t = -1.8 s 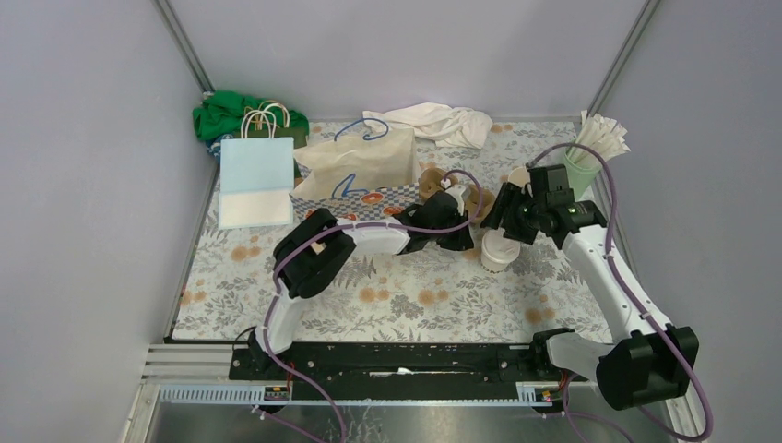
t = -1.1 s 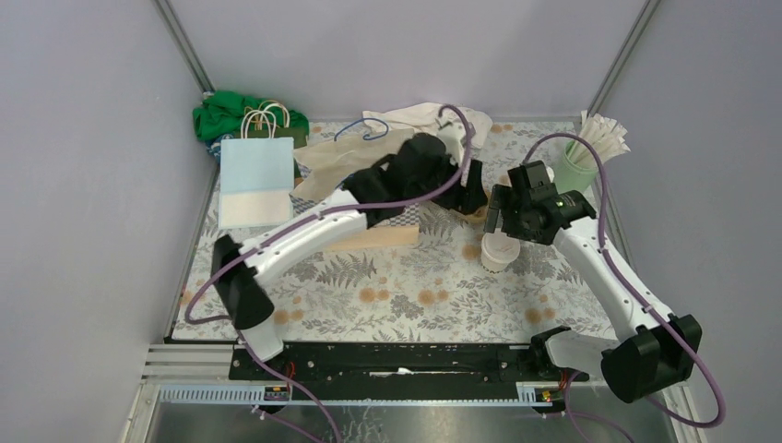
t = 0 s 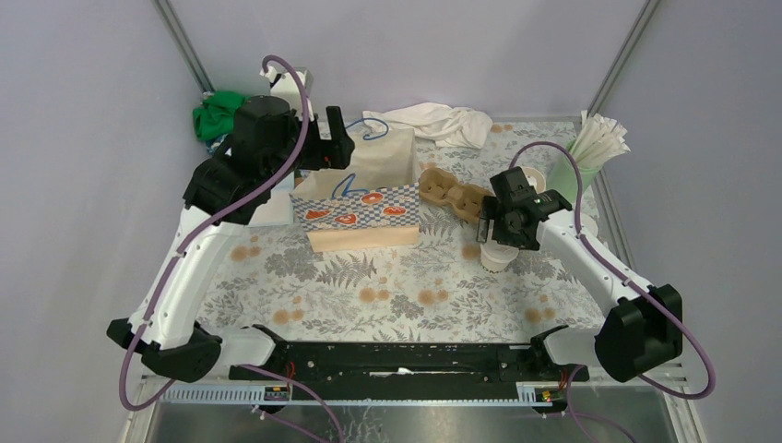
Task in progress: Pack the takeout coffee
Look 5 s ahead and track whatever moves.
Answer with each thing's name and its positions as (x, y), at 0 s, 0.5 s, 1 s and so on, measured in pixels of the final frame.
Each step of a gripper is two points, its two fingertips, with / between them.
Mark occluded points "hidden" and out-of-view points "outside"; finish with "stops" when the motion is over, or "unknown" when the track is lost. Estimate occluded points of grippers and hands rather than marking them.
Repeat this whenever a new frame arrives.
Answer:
white lidded coffee cup: (500, 251) (500, 248) (501, 246) (499, 227) (497, 232) (495, 240) (494, 239) stops
checkered paper bag with blue handles: (359, 190) (359, 190) (359, 190) (359, 190) (372, 194) (381, 198) (378, 201) (377, 200) (373, 202) (366, 206) (363, 207)
green coffee cup with black lid: hidden hidden hidden hidden hidden (393, 201) (393, 201) (393, 201) (382, 201) (373, 203) (373, 204)
robot's left gripper: (312, 141)/(352, 143) (288, 150)/(328, 148) (288, 160)/(326, 158) (300, 177)/(319, 175) (320, 194)/(320, 194) (330, 214)/(355, 202) (305, 159)/(343, 165) (340, 145)/(361, 155) (334, 161)/(334, 161) (327, 182)/(354, 170) (302, 157)/(338, 148)
robot's right gripper: (485, 241)/(519, 246) (486, 241)/(519, 245) (487, 235)/(520, 238) (490, 211)/(522, 214) (486, 232)/(517, 233) (485, 232)/(516, 232) (483, 231)/(514, 231) stops

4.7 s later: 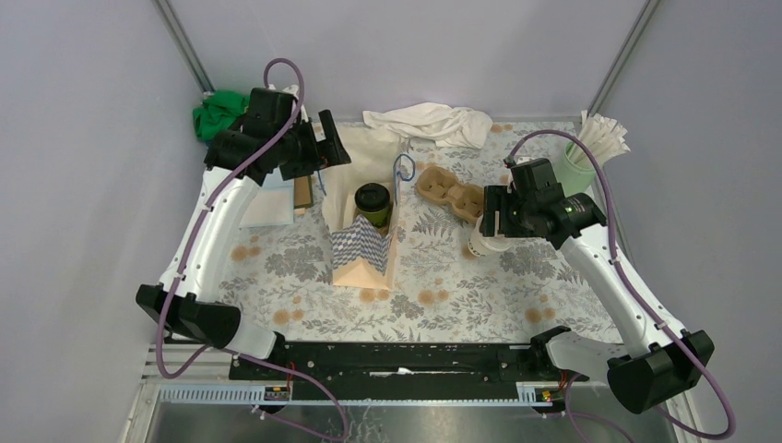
white lidded coffee cup: (490, 237) (488, 247) (487, 229) (489, 200) (493, 158) (474, 151) (457, 152) (474, 159) (469, 159) (461, 171) (447, 206)
checkered paper bag with blue handles: (363, 207) (363, 207) (363, 207) (362, 211) (382, 227) (404, 238) (422, 246) (422, 246) (421, 247) (420, 249) (419, 253)
green coffee cup with black lid: (373, 204) (373, 204) (373, 204) (376, 205) (392, 221) (412, 232) (428, 241) (428, 241) (428, 242) (424, 243) (412, 246)
robot's left gripper: (314, 170)/(348, 159) (306, 156)/(341, 149) (315, 161)/(347, 154) (339, 185)/(356, 183) (364, 198)/(364, 198) (381, 225)/(402, 212) (359, 190)/(394, 178) (387, 146)/(412, 154) (420, 157)/(432, 171) (420, 167)/(420, 167) (394, 179)/(394, 179)
robot's right gripper: (482, 229)/(511, 229) (479, 236)/(508, 239) (482, 224)/(511, 226) (483, 200)/(513, 200) (496, 151)/(529, 154) (480, 133)/(512, 139) (456, 144)/(487, 149) (478, 150)/(511, 157) (481, 151)/(514, 157) (461, 151)/(493, 156) (429, 182)/(461, 177)

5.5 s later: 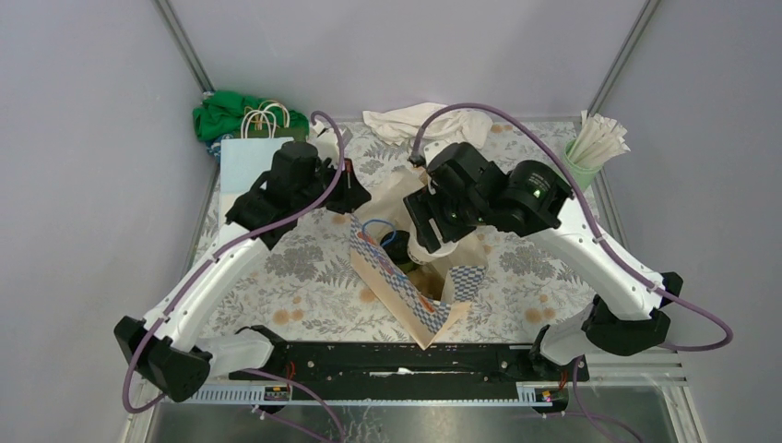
white lidded coffee cup: (431, 245) (433, 260) (442, 275) (454, 284) (458, 285) (458, 284) (457, 283) (451, 280) (447, 278) (449, 280) (455, 278)
robot's left gripper: (371, 196)/(371, 196) (373, 210)/(373, 210) (370, 212)/(370, 212) (371, 213)/(371, 213) (372, 214)/(372, 214) (371, 199)/(371, 199) (369, 192)/(369, 192) (372, 191)/(372, 191) (354, 176)/(381, 180) (335, 179)/(365, 169) (365, 256)/(396, 239)
robot's right gripper: (420, 239)/(449, 221) (419, 251)/(444, 231) (432, 271)/(456, 249) (445, 286)/(469, 265) (445, 281)/(467, 258) (441, 282)/(462, 259) (450, 289)/(471, 266) (443, 282)/(464, 260) (440, 277)/(462, 256) (444, 280)/(467, 261) (450, 278)/(475, 260)

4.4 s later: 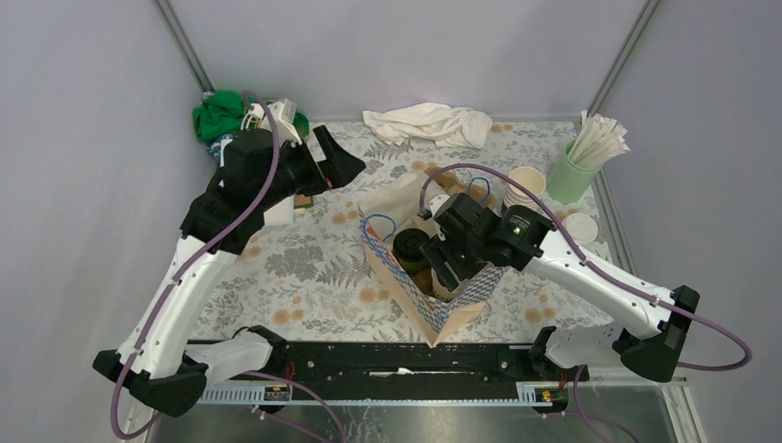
checkered paper bag with blue handles: (433, 257) (433, 257) (435, 257) (436, 258) (437, 261) (437, 263) (432, 271) stops
robot's left gripper: (333, 172)/(364, 163) (360, 246)/(389, 227) (380, 267)/(411, 251) (389, 265)/(400, 259) (396, 280)/(396, 280) (397, 279)/(397, 279) (388, 275)/(388, 275) (389, 276)/(389, 276) (385, 279)/(386, 279) (381, 275)/(381, 275) (374, 274)/(374, 274)
robot's right gripper: (442, 280)/(466, 261) (449, 278)/(474, 260) (450, 277)/(475, 259) (451, 278)/(475, 259) (449, 281)/(472, 261) (444, 286)/(465, 265) (432, 266)/(447, 250) (437, 279)/(452, 265) (421, 289)/(446, 267) (426, 290)/(454, 272) (424, 297)/(451, 280)

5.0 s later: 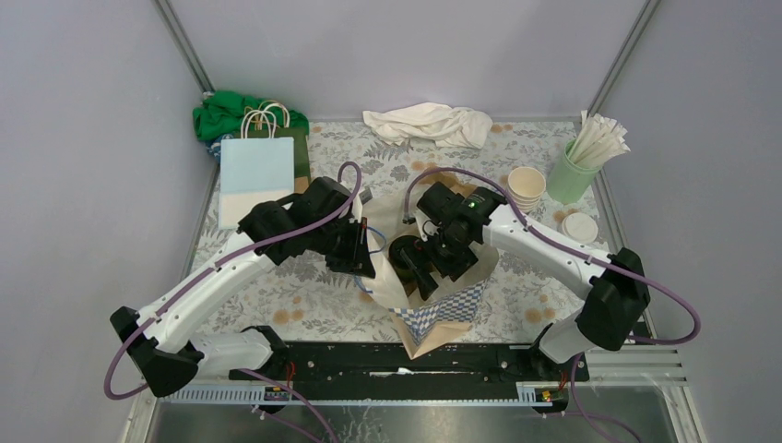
white lidded coffee cup: hidden hidden (437, 285) (441, 286) (441, 286) (441, 286) (441, 286) (441, 286) (441, 285) (442, 273) (439, 259)
checkered paper bag with blue handles: (431, 273) (429, 273) (424, 272) (436, 265) (437, 264) (437, 264) (436, 264) (435, 263) (434, 262) (432, 253) (429, 239)
green coffee cup with black lid: (407, 257) (406, 257) (408, 257) (418, 253) (421, 253) (422, 253) (422, 253) (422, 251) (421, 250) (415, 240) (407, 226)
robot's left gripper: (374, 274)/(374, 274) (375, 274)/(375, 274) (376, 273)/(376, 273) (387, 251)/(391, 251) (378, 243)/(400, 244) (363, 193)/(397, 190) (359, 161)/(384, 166) (389, 160)/(405, 171) (418, 176)/(428, 184) (409, 169)/(409, 169) (397, 167)/(397, 167)
robot's right gripper: (424, 297)/(451, 280) (423, 289)/(442, 277) (424, 274)/(437, 264) (418, 272)/(439, 257) (425, 272)/(451, 253) (424, 259)/(451, 239) (422, 238)/(444, 220) (430, 208)/(452, 191) (436, 204)/(456, 190) (428, 206)/(446, 192) (423, 210)/(440, 196)

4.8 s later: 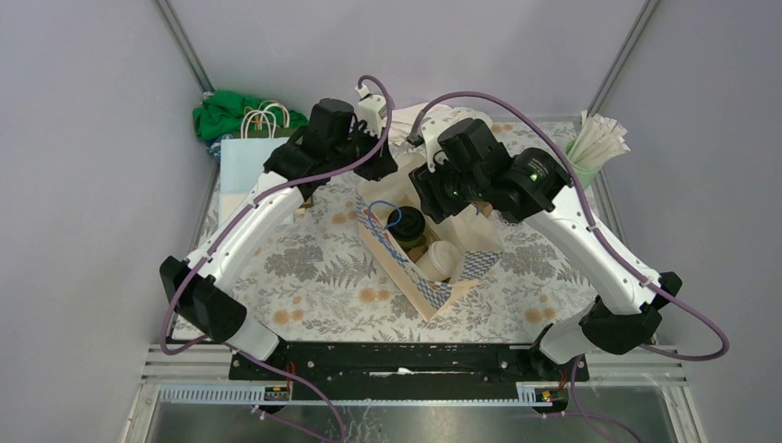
white lidded coffee cup: (439, 261) (440, 256) (441, 251) (442, 247) stops
checkered paper bag with blue handles: (429, 240) (429, 236) (430, 233) (430, 230) (430, 230) (428, 229) stops
robot's right gripper: (423, 209)/(440, 195) (423, 209)/(439, 197) (427, 217)/(440, 207) (430, 226)/(441, 217) (433, 237)/(444, 227) (430, 269)/(450, 246) (433, 263)/(457, 238) (433, 251)/(452, 231) (432, 245)/(442, 234) (434, 233)/(448, 220) (428, 238)/(452, 221)

